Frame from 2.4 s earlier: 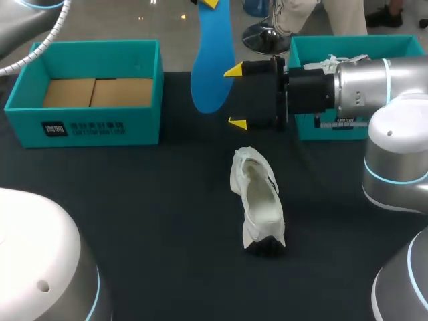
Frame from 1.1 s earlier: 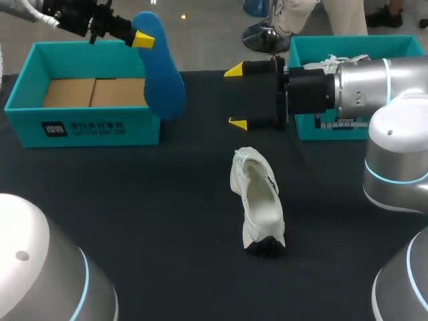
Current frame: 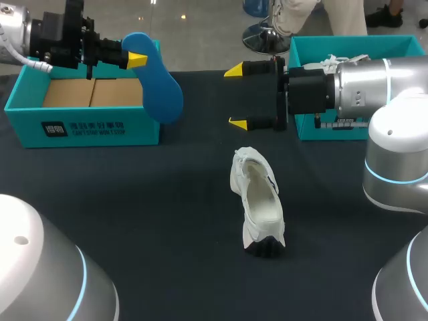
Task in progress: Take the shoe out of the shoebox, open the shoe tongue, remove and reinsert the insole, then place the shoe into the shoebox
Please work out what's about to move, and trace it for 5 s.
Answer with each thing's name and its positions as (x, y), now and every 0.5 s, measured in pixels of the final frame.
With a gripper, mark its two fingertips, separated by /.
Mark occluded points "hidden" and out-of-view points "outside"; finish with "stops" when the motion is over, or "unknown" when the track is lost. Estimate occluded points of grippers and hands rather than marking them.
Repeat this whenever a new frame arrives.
black and blue insole: (156, 80) (155, 70) (156, 69) (158, 77) (161, 80) (174, 86) (190, 95) (206, 104) (219, 111) stops
robot's left gripper: (145, 58)/(145, 60) (144, 48)/(144, 51) (140, 63)/(140, 66) (144, 82)/(144, 85) (143, 82)/(143, 85) (161, 95)/(160, 98) (188, 119)/(188, 121) (206, 117)/(206, 119) (209, 118)/(208, 121) (208, 122)/(208, 124) (203, 103)/(200, 121)
robot's right gripper: (224, 77)/(229, 117) (224, 77)/(229, 117) (224, 77)/(229, 117) (224, 77)/(229, 117) (224, 77)/(229, 117) (224, 77)/(229, 117) (224, 77)/(229, 117) (224, 77)/(229, 117) (225, 89)/(227, 106) (227, 96)/(227, 98) (226, 96)/(227, 99)

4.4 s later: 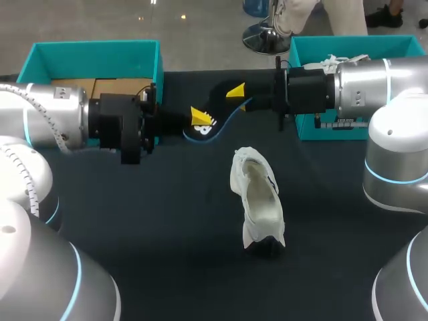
black and blue insole: (219, 111) (220, 109) (220, 109) (220, 109) (220, 109) (220, 109) (220, 109) (222, 113) (225, 121) (229, 123) (229, 123)
robot's left gripper: (209, 122)/(208, 124) (206, 111)/(204, 124) (181, 79)/(171, 110) (162, 67)/(144, 88) (162, 71)/(139, 79) (176, 66)/(139, 76) (203, 69)/(163, 76) (228, 56)/(187, 62) (230, 54)/(189, 60) (230, 55)/(189, 60) (223, 50)/(183, 58)
robot's right gripper: (226, 96)/(227, 98) (226, 96)/(227, 98) (226, 96)/(227, 99) (226, 96)/(227, 99) (226, 96)/(227, 99) (226, 96)/(227, 99) (226, 96)/(227, 99) (226, 96)/(226, 99) (229, 106)/(229, 108) (233, 108)/(233, 110) (233, 108)/(233, 110)

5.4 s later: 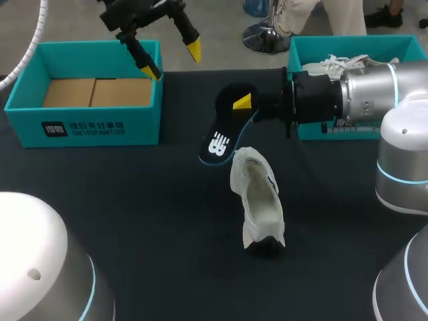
robot's left gripper: (195, 62)/(161, 79) (182, 74)/(158, 102) (178, 76)/(162, 108) (174, 73)/(163, 104) (194, 97)/(192, 128) (211, 99)/(210, 134) (224, 93)/(222, 128) (231, 103)/(230, 118) (230, 102)/(229, 115) (229, 107)/(229, 111) (229, 108)/(229, 111)

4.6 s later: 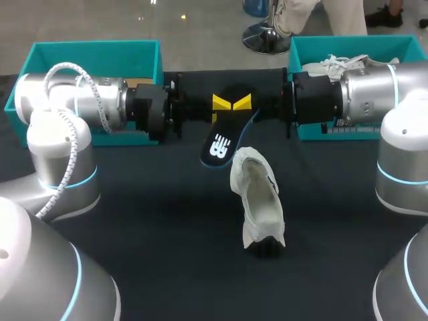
black and blue insole: (230, 124) (226, 128) (217, 133) (209, 138) (208, 137) (208, 137) (208, 137) (208, 137) (208, 137) (208, 137) (211, 147)
robot's left gripper: (230, 108)/(229, 111) (228, 109)/(227, 111) (218, 116)/(217, 119) (213, 118)/(213, 120) (212, 118)/(212, 121) (212, 118)/(212, 121) (212, 118)/(212, 121) (212, 118)/(212, 121) (212, 118)/(212, 121) (212, 118)/(212, 121) (215, 133)/(214, 136)
robot's right gripper: (233, 109)/(233, 110) (235, 101)/(237, 112) (258, 76)/(270, 111) (264, 78)/(289, 110) (268, 84)/(301, 107) (305, 97)/(334, 109) (315, 96)/(347, 108) (341, 104)/(369, 101) (364, 108)/(391, 102) stops

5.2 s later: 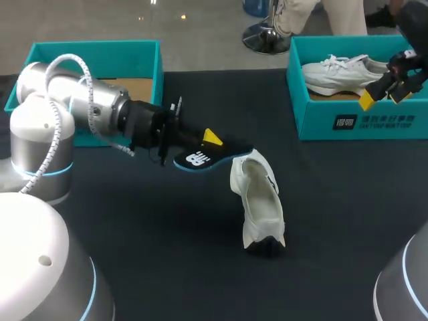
black and blue insole: (213, 154) (225, 171) (240, 192) (247, 203) (249, 208) (245, 211) (245, 213) (251, 218) stops
robot's left gripper: (220, 145)/(219, 148) (233, 171)/(232, 173) (246, 187)/(245, 190) (250, 196)/(249, 198) (252, 199)/(251, 202) (244, 202)/(243, 204) (246, 202)/(245, 205) (252, 206)/(251, 208) stops

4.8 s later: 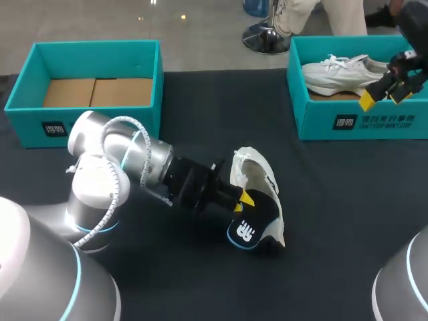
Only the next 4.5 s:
black and blue insole: (253, 219) (253, 219) (254, 218) (257, 217) (259, 215) (259, 215) (262, 212) (262, 212) (261, 210) (260, 207)
robot's left gripper: (253, 206)/(252, 208) (253, 205)/(251, 208) (251, 207)/(250, 209) (253, 202)/(252, 204) (258, 202)/(255, 206) (257, 205)/(256, 207) (255, 203)/(254, 205) (261, 199)/(251, 216) (255, 207)/(254, 208) (254, 203)/(253, 204)

